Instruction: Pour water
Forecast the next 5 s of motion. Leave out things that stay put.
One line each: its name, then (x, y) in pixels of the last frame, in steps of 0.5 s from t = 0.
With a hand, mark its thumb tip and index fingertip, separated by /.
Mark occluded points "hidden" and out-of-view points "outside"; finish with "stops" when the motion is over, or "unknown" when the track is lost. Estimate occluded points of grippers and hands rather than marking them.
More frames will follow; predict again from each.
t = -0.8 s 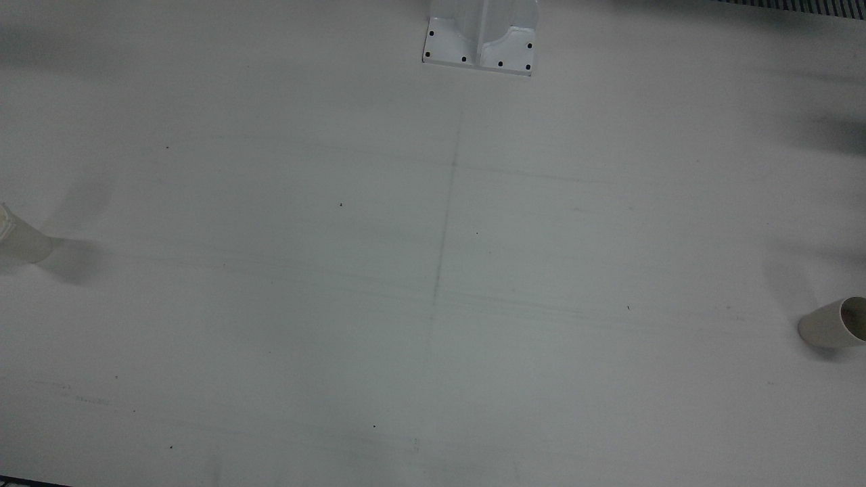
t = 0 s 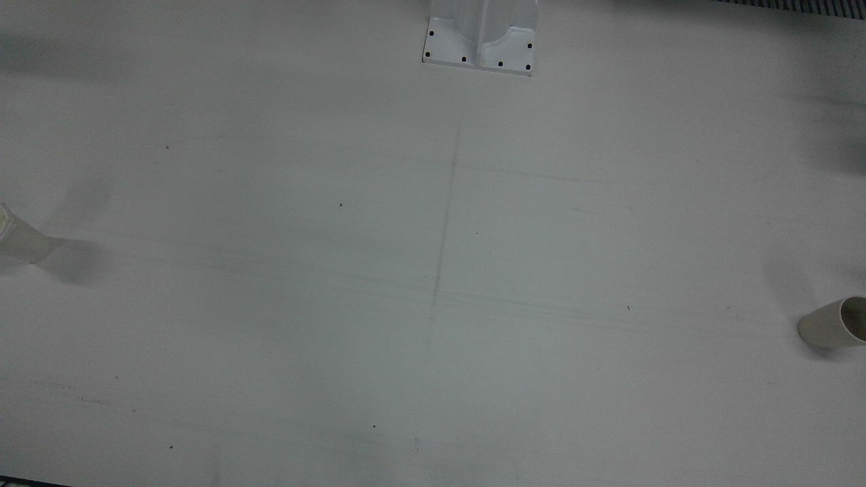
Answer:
beige paper cup: (836, 323) (836, 323) (836, 323) (836, 323) (836, 323) (835, 325) (838, 327) (846, 330) (854, 333) (860, 336) (863, 337)
right robot hand: outside outside outside outside (823, 261)/(846, 377) (817, 265)/(831, 375) (814, 275)/(824, 370) (818, 296)/(836, 359) (821, 316)/(848, 349) (830, 324)/(852, 349) (836, 326)/(856, 349)

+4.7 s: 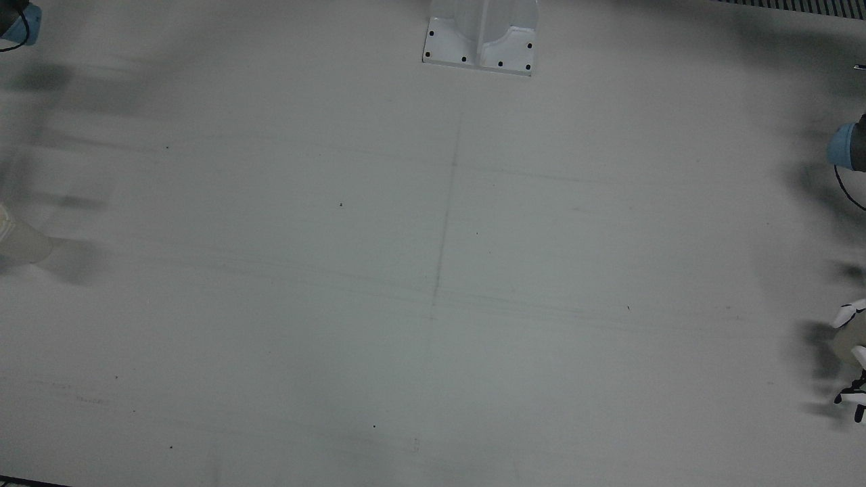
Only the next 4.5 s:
beige paper cup: (862, 337) (863, 338) (864, 339) (865, 340) (856, 326) (847, 311) (817, 291) (668, 238) (520, 185) (387, 138)
white stacked paper cup: (16, 235) (16, 235) (16, 235) (16, 235) (11, 212) (6, 187) (17, 163) (120, 137) (224, 112) (317, 89)
left robot hand: outside outside outside (42, 202)/(0, 266) outside outside outside outside outside (323, 39)/(346, 123)
right robot hand: (834, 326)/(854, 349) (837, 326)/(856, 349) (840, 326)/(859, 350) (843, 326)/(862, 350) (830, 313)/(848, 337) (817, 300)/(834, 324) (786, 280)/(798, 304) (657, 220)/(642, 246) (528, 161)/(486, 187) (413, 108)/(346, 135)

